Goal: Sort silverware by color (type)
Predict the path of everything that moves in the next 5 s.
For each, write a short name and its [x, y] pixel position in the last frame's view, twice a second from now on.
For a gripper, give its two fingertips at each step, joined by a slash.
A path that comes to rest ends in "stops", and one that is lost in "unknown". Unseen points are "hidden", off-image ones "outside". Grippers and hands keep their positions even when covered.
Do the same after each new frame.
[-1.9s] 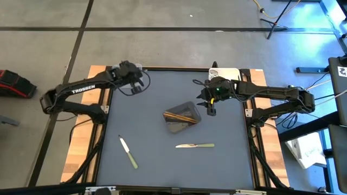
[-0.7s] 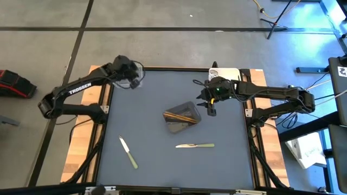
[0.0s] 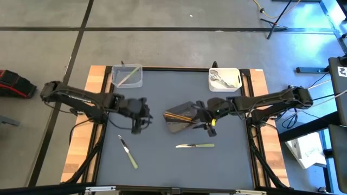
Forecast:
green-handled knife: [128, 152] [128, 152] [128, 152] [128, 152] [128, 152] [129, 151] [132, 149] [136, 148] [137, 141] [137, 130] [136, 129]
robot's left gripper: [153, 118]/[152, 122] [156, 139]/[156, 143] [158, 157]/[157, 162] [144, 162]/[147, 166] [130, 158]/[135, 161] [127, 156]/[133, 158] [127, 155]/[133, 158] [130, 155]/[132, 157] [132, 145]/[133, 146] [137, 130]/[137, 131] [134, 129]/[136, 133]
robot's right gripper: [193, 129]/[191, 123] [192, 153]/[188, 147] [201, 173]/[196, 168] [209, 183]/[204, 178] [210, 185]/[206, 180] [209, 186]/[205, 180] [209, 186]/[205, 180] [209, 186]/[205, 180] [206, 182]/[202, 176] [196, 160]/[193, 154] [191, 150]/[189, 145]

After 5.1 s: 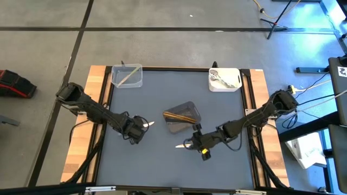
green-handled knife: [136, 128] [136, 128] [136, 124] [135, 104] [135, 80] [128, 71] [128, 72] stops
robot's left gripper: [133, 127]/[135, 131] [133, 128]/[134, 130] [136, 125]/[136, 126] [135, 104]/[135, 106] [134, 79]/[135, 80] [128, 70]/[129, 71] [125, 71]/[128, 74] [140, 78]/[143, 81] [159, 110]/[159, 115] [166, 126]/[166, 132] [170, 147]/[169, 152]
robot's right gripper: [189, 148]/[188, 142] [186, 141]/[184, 135] [184, 135]/[183, 130] [185, 136]/[183, 130] [184, 136]/[183, 130] [185, 136]/[183, 130] [184, 136]/[183, 130] [185, 136]/[183, 130] [185, 136]/[183, 130] [188, 145]/[186, 139] [195, 161]/[193, 155]

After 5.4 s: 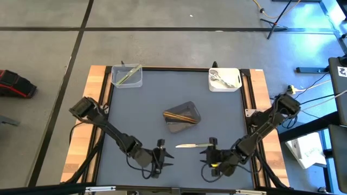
green-handled knife: [195, 145] [195, 145] [195, 145] [194, 150] [188, 152] [187, 152] [186, 152] [185, 157] [184, 161] stops
robot's left gripper: [174, 159]/[173, 165] [172, 166]/[171, 171] [171, 166]/[170, 172] [171, 166]/[170, 172] [165, 158]/[166, 164] [168, 159]/[168, 165] [169, 160]/[169, 166] [173, 158]/[173, 164] [181, 161]/[181, 167] [185, 160]/[185, 166] [183, 161]/[183, 163]
robot's right gripper: [200, 160]/[199, 154] [200, 148]/[201, 143] [201, 146]/[201, 144] [199, 150]/[199, 149] [194, 152]/[194, 152] [191, 154]/[192, 149] [193, 153]/[194, 150] [190, 157]/[190, 156] [185, 165]/[184, 158] [191, 161]/[191, 154] [193, 162]/[192, 155]

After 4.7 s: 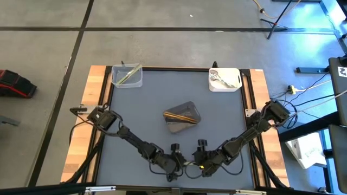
green-handled knife: [185, 163] [183, 163] [166, 161] [154, 131] [145, 106] [138, 85] [135, 73] [133, 69] [130, 70] [129, 73] [127, 77]
robot's left gripper: [184, 161]/[184, 166] [183, 162]/[183, 164] [171, 163]/[170, 165] [158, 130]/[159, 133] [146, 99]/[147, 101] [143, 84]/[144, 86] [138, 69]/[139, 70] [138, 67]/[139, 68] [136, 67]/[137, 68] [131, 67]/[133, 68] [131, 66]/[134, 69]
robot's right gripper: [193, 163]/[192, 155] [193, 162]/[192, 154] [197, 161]/[197, 153] [198, 161]/[197, 153] [196, 158]/[197, 150] [192, 150]/[194, 143] [186, 148]/[189, 141] [184, 145]/[187, 139] stops

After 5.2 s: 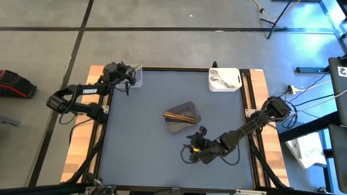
robot's left gripper: [131, 66]/[135, 69] [134, 71]/[137, 73] [142, 90]/[143, 94] [134, 92]/[137, 95] [132, 81]/[136, 84] [135, 94]/[138, 97] [133, 83]/[137, 86] [136, 85]/[139, 88] [137, 89]/[140, 93] [133, 87]/[135, 91] [133, 85]/[135, 89]

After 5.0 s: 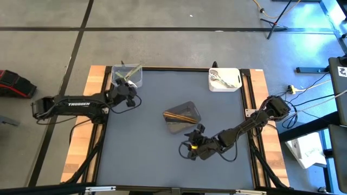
robot's left gripper: [133, 85]/[135, 89] [136, 83]/[137, 87] [135, 83]/[135, 83] [134, 73]/[134, 73] [135, 71]/[136, 73] [132, 70]/[136, 73] [148, 104]/[148, 109] [144, 123]/[144, 124] [139, 117]/[139, 117] [138, 115]/[138, 115] [139, 114]/[139, 114]
robot's right gripper: [182, 142]/[184, 136] [182, 141]/[184, 134] [182, 141]/[184, 134] [182, 141]/[184, 134] [181, 141]/[184, 134] [182, 141]/[184, 134] [180, 140]/[182, 133] [176, 135]/[176, 132] [174, 129]/[174, 128] [198, 114]/[198, 114] [208, 107]/[208, 107]

